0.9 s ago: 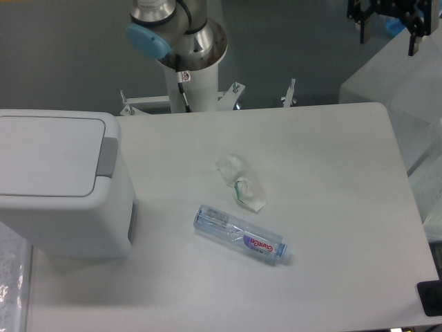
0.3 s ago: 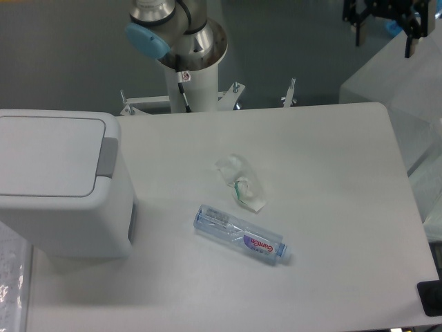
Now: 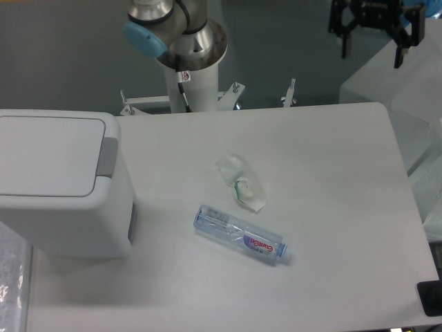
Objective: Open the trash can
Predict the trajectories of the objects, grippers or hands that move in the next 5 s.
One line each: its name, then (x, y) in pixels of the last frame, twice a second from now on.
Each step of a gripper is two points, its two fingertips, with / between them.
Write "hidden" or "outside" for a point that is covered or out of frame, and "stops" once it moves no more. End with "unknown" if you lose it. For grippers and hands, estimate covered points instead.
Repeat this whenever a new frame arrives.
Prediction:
gripper: (377, 89)/(329, 79) (345, 107)/(295, 97) (285, 144)/(231, 141) (224, 163)/(170, 160) (196, 166)/(144, 162) (178, 168)/(127, 163) (163, 172)/(114, 166) (154, 176)/(106, 169) (152, 177)/(103, 170) (151, 179)/(103, 172) (149, 180)/(101, 173)

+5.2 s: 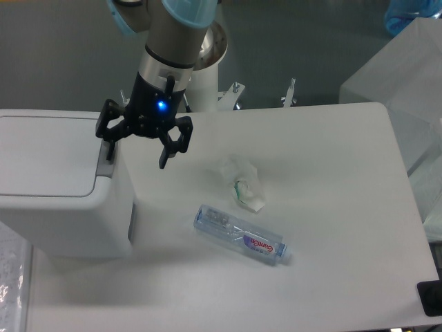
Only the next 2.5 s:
gripper: (149, 181)/(101, 174) (150, 184)/(102, 177) (151, 184)/(103, 178) (154, 182)/(103, 174) (243, 171)/(191, 172) (293, 146)/(244, 144)

